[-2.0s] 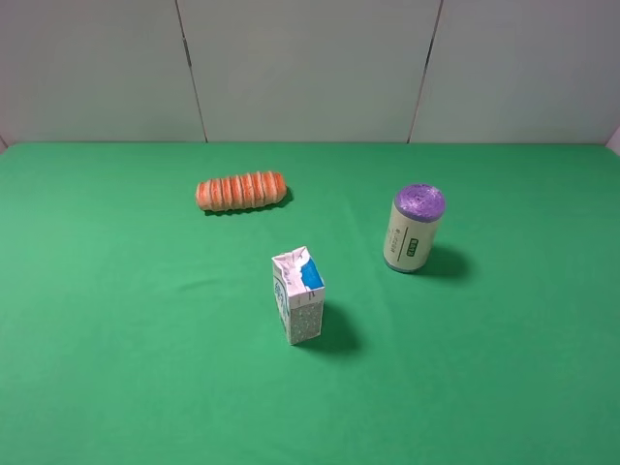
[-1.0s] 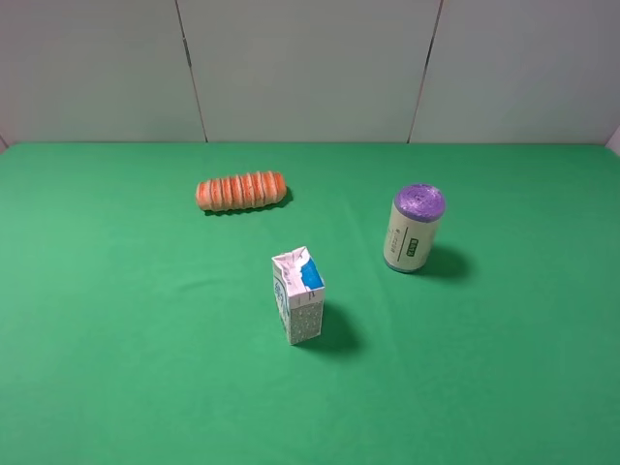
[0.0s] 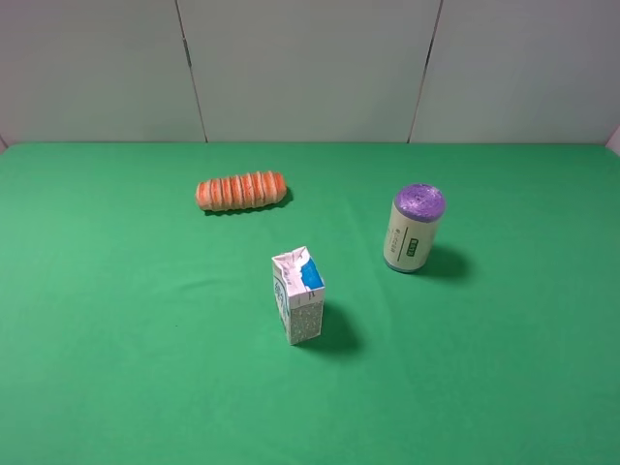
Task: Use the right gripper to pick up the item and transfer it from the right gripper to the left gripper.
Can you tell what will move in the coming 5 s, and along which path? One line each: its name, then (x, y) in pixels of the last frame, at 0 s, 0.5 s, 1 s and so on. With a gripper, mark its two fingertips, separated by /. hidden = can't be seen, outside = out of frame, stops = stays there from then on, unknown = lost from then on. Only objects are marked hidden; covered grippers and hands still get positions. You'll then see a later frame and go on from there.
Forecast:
purple garbage bag roll with white label: (414, 229) (414, 229) (414, 229) (414, 229) (414, 229) (414, 229) (414, 229) (414, 229) (422, 185) (421, 137) (411, 146)
right gripper: outside outside (458, 139)/(539, 116) (420, 173)/(491, 149) (402, 203)/(466, 179) (391, 224)/(448, 202) (394, 232)/(440, 212) (396, 235)/(436, 218) (400, 191)/(443, 175) (396, 140)/(444, 129) (386, 148)/(436, 138)

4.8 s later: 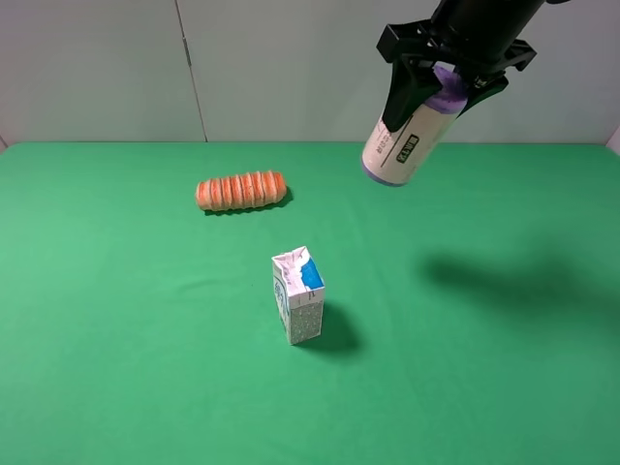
purple garbage bag roll with white label: (415, 125) (408, 168) (402, 195) (391, 175) (359, 175) (344, 160) (336, 158) (333, 161) (334, 161) (336, 164) (339, 166)
left gripper: outside outside outside outside outside (66, 264)/(7, 194) (113, 274)/(67, 200) (192, 284)/(161, 206) (271, 271)/(240, 193) (300, 259)/(266, 182) (328, 246)/(291, 171)
right gripper: (388, 128)/(439, 120) (384, 169)/(434, 158) (380, 196)/(427, 181) (373, 181)/(410, 164) (347, 183)/(373, 161) (336, 168)/(357, 149) (331, 165)/(350, 147) (329, 168)/(348, 148) (330, 168)/(348, 149) (331, 170)/(350, 151) (333, 172)/(351, 153)

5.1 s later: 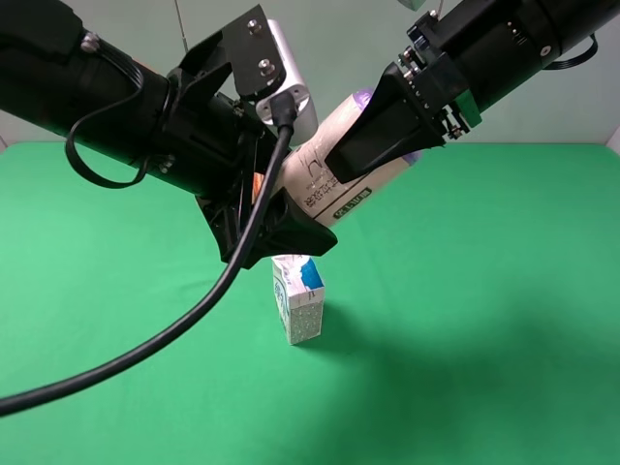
left gripper: (332, 244)/(295, 170) (334, 240)/(300, 174) (336, 237)/(304, 179) (337, 236)/(306, 182) stops
right gripper: (333, 172)/(352, 153) (334, 174)/(353, 155) (335, 176)/(354, 156) (329, 176)/(361, 154) (338, 182)/(376, 157) (415, 167)/(441, 145) (455, 160)/(475, 139) outside outside outside outside

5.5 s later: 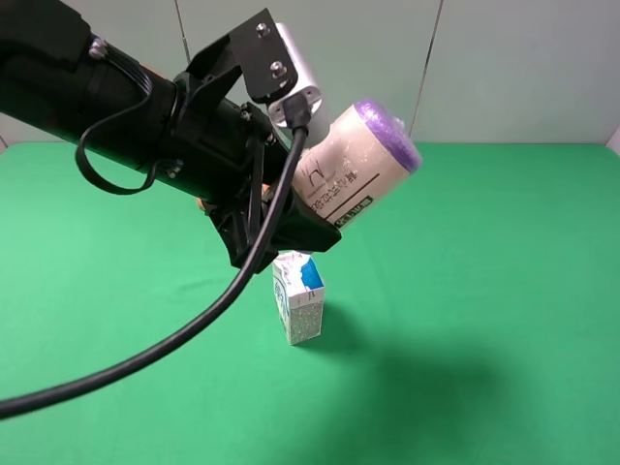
purple garbage bag roll with white label: (341, 176) (306, 162) (161, 171) (106, 211) (128, 245) (133, 255) (133, 260) stops
left gripper: (336, 241)/(303, 186) (304, 223)/(264, 180) (167, 217)/(115, 191) (127, 247)/(71, 225) (145, 277)/(96, 260) (150, 286)/(101, 269) (162, 292)/(92, 278) (156, 280)/(78, 266) (106, 263)/(13, 247) outside outside

